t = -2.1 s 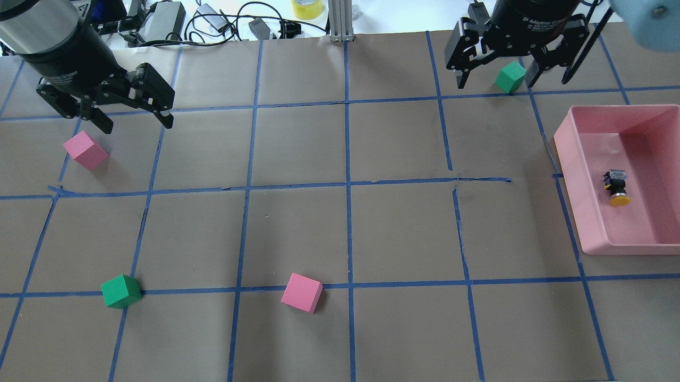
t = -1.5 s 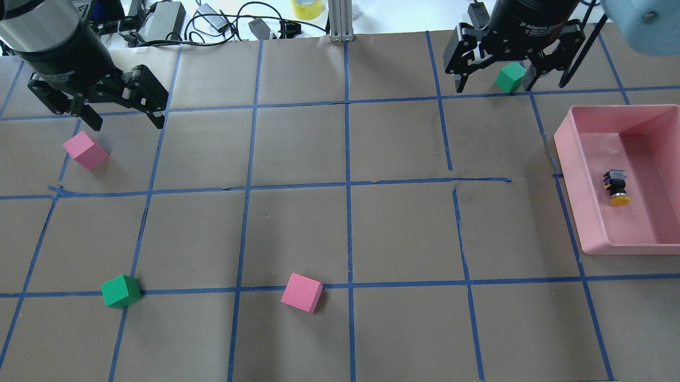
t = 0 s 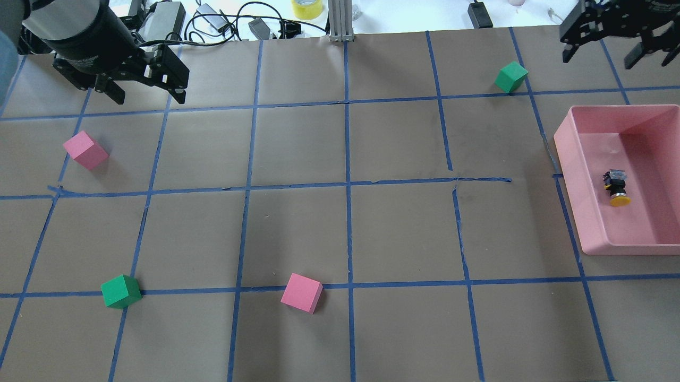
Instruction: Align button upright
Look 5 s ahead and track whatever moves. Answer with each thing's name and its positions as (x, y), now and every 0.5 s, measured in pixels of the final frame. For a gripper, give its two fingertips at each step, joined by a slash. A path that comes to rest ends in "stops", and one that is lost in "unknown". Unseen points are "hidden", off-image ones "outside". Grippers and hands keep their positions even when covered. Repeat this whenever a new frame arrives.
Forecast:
robot's left gripper: (125, 100)/(181, 99) (123, 100)/(180, 99) (123, 102)/(179, 101) (123, 106)/(179, 105) (122, 126)/(179, 125) (123, 118)/(179, 116) stops
robot's right gripper: (568, 59)/(626, 65) (623, 98)/(674, 103) (623, 132)/(668, 139) (618, 145)/(662, 151) (616, 152)/(660, 159) (609, 160)/(652, 165) (604, 164)/(645, 169) (601, 167)/(642, 170) (600, 171)/(640, 175) (597, 179)/(636, 182) (597, 179)/(635, 182)

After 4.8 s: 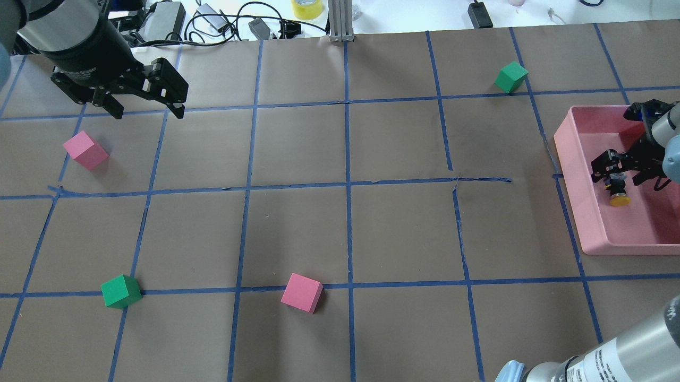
yellow-capped black push button: (616, 188) (616, 188) (618, 186) (629, 178) (649, 160) (640, 124) (534, 110) (469, 131) (406, 154) (344, 176) (335, 183)
robot's right gripper: (597, 179)/(636, 182) (600, 181)/(629, 183) (607, 181)/(624, 182) (612, 175)/(629, 175) (634, 154)/(654, 155) (625, 115)/(646, 115) (522, 100)/(543, 99) (391, 129)/(411, 128) (350, 154)/(368, 154) (334, 171)/(350, 170) (327, 177)/(343, 175)

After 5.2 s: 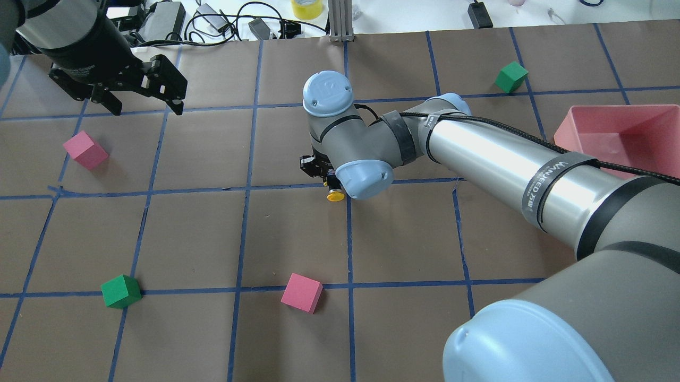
robot's left gripper: (122, 111)/(179, 110) (122, 106)/(179, 104) (124, 103)/(180, 102) (126, 102)/(182, 101) (127, 98)/(182, 97) (126, 91)/(182, 89) (139, 96)/(192, 95) (177, 113)/(226, 113) (231, 133)/(277, 132) (248, 149)/(292, 145) (258, 168)/(298, 160)
robot's right gripper: (327, 178)/(343, 177) (329, 182)/(345, 180) (330, 185)/(346, 183) (331, 185)/(347, 183) (322, 178)/(355, 175) (350, 149)/(393, 145) (418, 132)/(470, 126) (427, 129)/(482, 122) (428, 130)/(482, 121) (427, 128)/(481, 119) (426, 124)/(480, 115)

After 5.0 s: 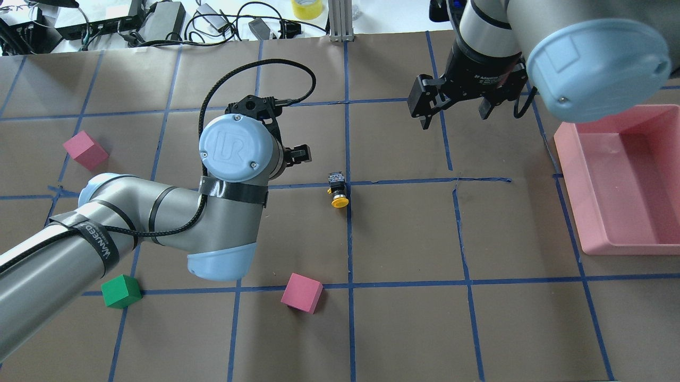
yellow-capped black push button: (338, 190) (338, 190) hidden hidden hidden hidden hidden hidden (320, 160) (334, 161) (344, 157)
robot's left gripper: (257, 165)/(296, 158) (287, 172)/(324, 167) (306, 184)/(338, 178) (323, 192)/(354, 187) (325, 193)/(355, 189) (328, 194)/(352, 191) (333, 191)/(347, 190) (320, 167)/(334, 165) (311, 162)/(325, 157) (331, 170)/(342, 159) (345, 160)/(352, 147)
robot's right gripper: (426, 124)/(480, 116) (426, 123)/(480, 115) (434, 122)/(488, 114) (447, 119)/(501, 112) stops

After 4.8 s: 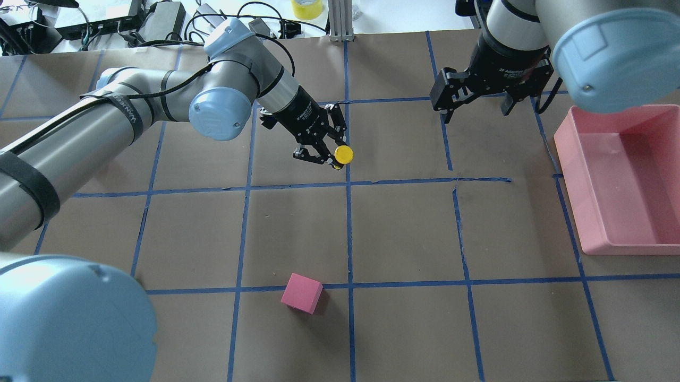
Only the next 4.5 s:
yellow-capped black push button: (341, 157) (349, 158) (349, 165) (348, 174) stops
robot's left gripper: (340, 164)/(348, 152) (350, 163)/(355, 151) (349, 179)/(355, 167) (348, 182)/(354, 170) (343, 186)/(355, 165) (319, 161)/(340, 128) (270, 135)/(299, 102) (212, 125)/(257, 100) (165, 109)/(219, 102) (142, 105)/(199, 102)

